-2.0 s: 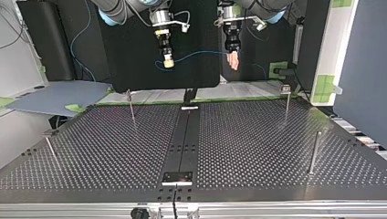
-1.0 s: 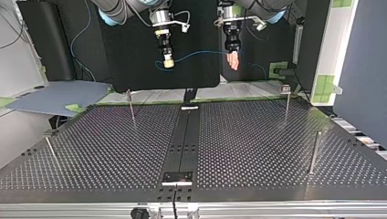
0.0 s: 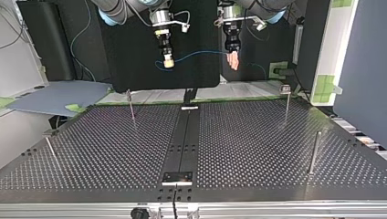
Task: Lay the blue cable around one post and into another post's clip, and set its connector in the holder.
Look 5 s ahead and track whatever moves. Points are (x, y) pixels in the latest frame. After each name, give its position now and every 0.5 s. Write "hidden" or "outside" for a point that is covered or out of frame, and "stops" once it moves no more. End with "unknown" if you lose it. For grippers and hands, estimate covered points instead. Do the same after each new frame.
blue cable: (209, 53) (209, 51) (208, 50) (208, 49) (207, 47) (207, 48) (206, 59) (205, 71) (208, 79) (217, 84) (228, 87)
robot's left gripper: (233, 59) (232, 59) (232, 59) (228, 50) (228, 49) (230, 48) (232, 59) (233, 75) (236, 89) (249, 95) (274, 100)
robot's right gripper: (169, 63) (168, 63) (168, 63) (168, 63) (168, 63) (167, 64) (165, 79) (159, 93) (162, 93) (169, 93) (178, 98)

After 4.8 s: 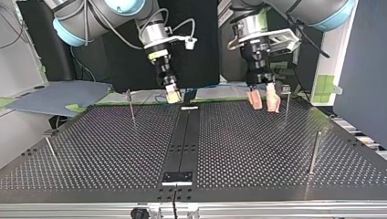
blue cable: (223, 85) (236, 89) (249, 93) (262, 96) (271, 103) (281, 110) (296, 116) (300, 123) (299, 126) (299, 129) (295, 134)
robot's left gripper: (262, 97) (287, 103) (295, 106) (303, 108) (317, 120) (335, 136) (367, 147) (361, 150) (354, 151) (348, 151) (346, 151)
robot's right gripper: (173, 96) (185, 102) (199, 106) (214, 107) (225, 109) (231, 114) (242, 119) (248, 127) (248, 133) (250, 135) (241, 143)

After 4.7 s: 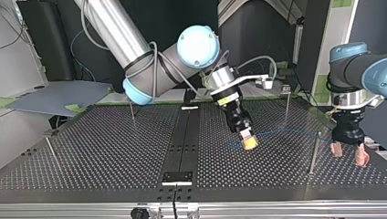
blue cable: (299, 131) (293, 136) (287, 140) (279, 145) (268, 146) (262, 146) (257, 147) (252, 149) (248, 142) (249, 134) (250, 127)
robot's left gripper: (348, 151) (342, 150) (335, 148) (327, 147) (322, 146) (319, 146) (317, 146) (315, 146) (313, 146) stops
robot's right gripper: (247, 139) (235, 146) (212, 151) (187, 145) (154, 153) (127, 154) (118, 145) (96, 134) (83, 118) (89, 96) (100, 77)

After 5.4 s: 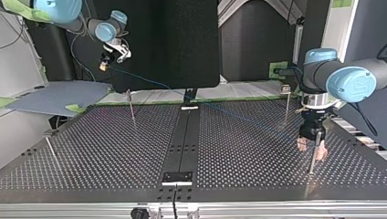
blue cable: (252, 121) (250, 120) (250, 124) (250, 126) (249, 129) (249, 127) (249, 123) stops
robot's left gripper: (310, 146) (309, 146) (309, 146) (308, 146) (308, 146) (308, 141) (315, 137) (308, 132) (313, 135) (318, 130) (312, 129)
robot's right gripper: (105, 66) (104, 63) (107, 71) (102, 81) (101, 84) (109, 85) (116, 85) stops

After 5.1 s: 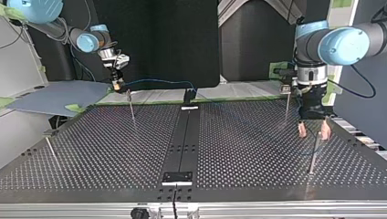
robot's left gripper: (312, 128) (312, 112) (319, 106) (337, 113) (356, 109) (321, 105) (325, 119) (327, 121) (325, 120) (325, 119) (335, 122)
robot's right gripper: (119, 85) (119, 86) (120, 86) (122, 86) (123, 86) (124, 86) (126, 87) stops

